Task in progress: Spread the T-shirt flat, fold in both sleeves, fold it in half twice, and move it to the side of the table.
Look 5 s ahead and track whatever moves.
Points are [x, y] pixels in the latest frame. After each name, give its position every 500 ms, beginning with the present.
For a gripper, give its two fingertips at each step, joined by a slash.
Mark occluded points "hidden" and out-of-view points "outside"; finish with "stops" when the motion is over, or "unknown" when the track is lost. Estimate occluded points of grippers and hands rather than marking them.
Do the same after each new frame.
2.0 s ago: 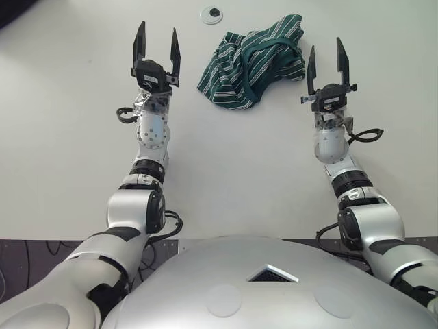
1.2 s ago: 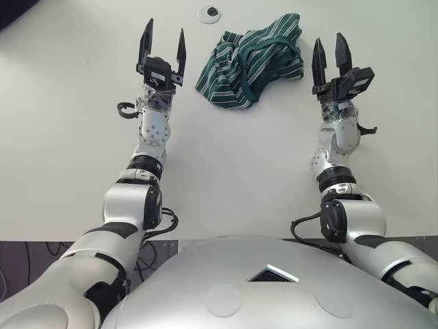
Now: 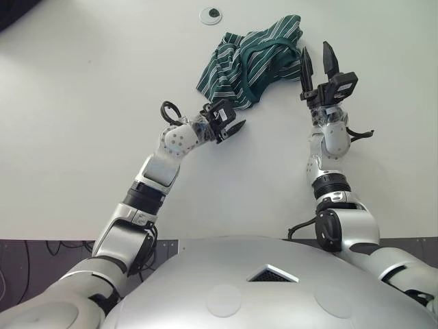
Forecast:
green striped T-shirt: [250, 63] [250, 63] [253, 73] [245, 100] [236, 111] stops
left gripper: [227, 101]/[246, 121] [239, 95]/[250, 105] [243, 111]/[247, 117] [210, 119]/[212, 123] [194, 123]/[195, 127] [200, 124]/[201, 129] [203, 125]/[204, 130] [205, 124]/[206, 129] [207, 122]/[208, 127] [208, 123]/[210, 128] [210, 124]/[212, 129]
right gripper: [305, 47]/[325, 41] [302, 48]/[322, 43] [312, 42]/[333, 37] [299, 57]/[318, 41] [265, 98]/[277, 78] [252, 99]/[260, 80] [251, 90]/[255, 80] [251, 85]/[256, 76] [248, 86]/[257, 69] [243, 95]/[250, 74] [242, 99]/[246, 78]

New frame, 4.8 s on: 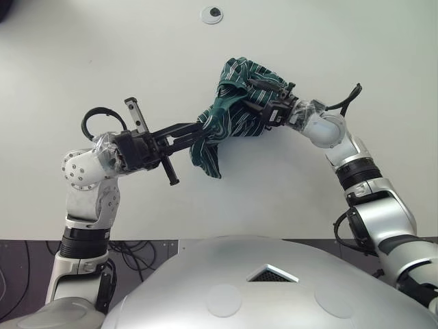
green striped T-shirt: [237, 113] [238, 113] [245, 77] [251, 41] [257, 5] [241, 12] [236, 72] [234, 131] [233, 135] [232, 138] [233, 138]
left gripper: [209, 124]/[211, 129] [211, 125]/[213, 130] outside outside outside outside outside [182, 190]/[183, 194] [182, 138]/[188, 147] [182, 86]/[193, 100] [170, 63]/[183, 80]
right gripper: [242, 101]/[247, 80] [242, 97]/[244, 75] outside outside outside outside outside [297, 194]/[298, 187] [298, 169]/[301, 160] [299, 144]/[305, 133] [317, 145]/[322, 134]

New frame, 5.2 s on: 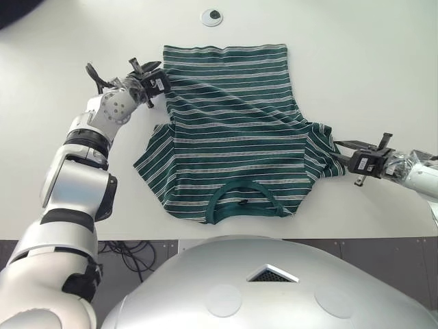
green striped T-shirt: [234, 137] [239, 138] [239, 138] [240, 138] [241, 137] stops
left gripper: [162, 62]/[175, 80] [122, 75]/[134, 90] [133, 154]/[142, 164] [152, 155]/[158, 163] [170, 156]/[173, 161] [193, 154]/[194, 157] [211, 139]/[214, 147] [212, 124]/[220, 139] stops
right gripper: [328, 153]/[333, 142] [328, 150]/[334, 139] [325, 149]/[331, 137] [322, 149]/[328, 138] [319, 150]/[324, 138] [319, 149]/[326, 138] [327, 158]/[335, 150] [334, 173]/[339, 168] [333, 169]/[338, 165] [332, 165]/[336, 162] [349, 163]/[351, 161]

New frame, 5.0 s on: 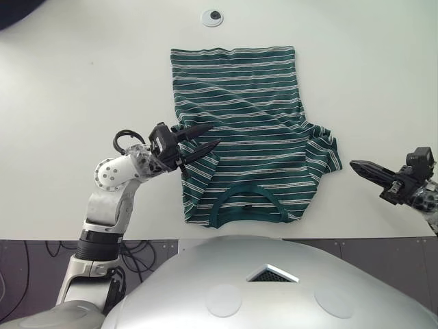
left gripper: [214, 125]/[221, 141] [216, 123]/[223, 138] [216, 123]/[223, 138] [214, 123]/[221, 138] [214, 123]/[222, 138] [210, 123]/[217, 138] [205, 140]/[211, 155] [203, 169]/[205, 183] [201, 197]/[200, 210] [202, 209]/[201, 215] [197, 211]/[195, 217]
right gripper: [349, 163]/[351, 161] [337, 172]/[343, 165] [328, 169]/[335, 162] [340, 167]/[343, 164] [316, 156]/[319, 153] [284, 151]/[287, 148] [273, 165]/[275, 159] [280, 188]/[280, 179] [287, 211]/[284, 199] [288, 212]/[286, 206] [288, 211]/[287, 205]

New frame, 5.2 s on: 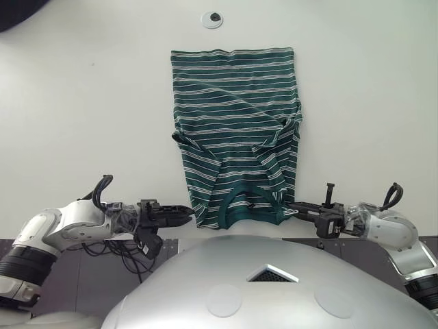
green striped T-shirt: [238, 135] [238, 135] [239, 137] [241, 141] [243, 145] [245, 128] [245, 121] [246, 123] [240, 127] [232, 126] [232, 126]
left gripper: [194, 211]/[192, 218] [205, 217]/[203, 224] [205, 202]/[203, 209] [198, 175]/[197, 180] [192, 147]/[192, 151] [190, 99]/[192, 103] [201, 103]/[204, 113] [213, 122]/[216, 137] [196, 90]/[195, 98] [174, 97]/[178, 112] [183, 131]/[184, 147]
right gripper: [289, 210]/[287, 205] [290, 209]/[288, 203] [294, 196]/[293, 191] [300, 176]/[300, 171] [307, 156]/[307, 151] [297, 107]/[299, 103] [286, 102]/[291, 88] [275, 127]/[281, 103] [240, 174]/[242, 151] [276, 162]/[283, 140] [286, 168]/[288, 143]

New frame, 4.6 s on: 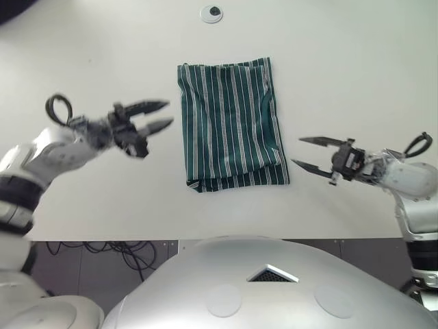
green striped T-shirt: [232, 126] [232, 126] [232, 126] [232, 125] [234, 163] [238, 168] [234, 156] [252, 119] [283, 74] stops
left gripper: [170, 103]/[174, 120] [187, 139]/[186, 154] [201, 167]/[197, 180] [203, 168]/[201, 174] [186, 195]/[185, 202] [185, 167]/[186, 174] [177, 120]/[181, 126] [160, 69]/[169, 75] [142, 22]/[156, 27] [121, 32]/[134, 34] [132, 29]/[145, 32]
right gripper: [291, 160]/[299, 139] [285, 170]/[285, 144] [280, 177]/[273, 151] [274, 169]/[270, 164] [289, 203]/[288, 196] [290, 172]/[292, 166] [289, 124]/[292, 117] [295, 91]/[303, 84] [300, 54]/[310, 50] [290, 20]/[302, 16] [296, 29]/[308, 25]

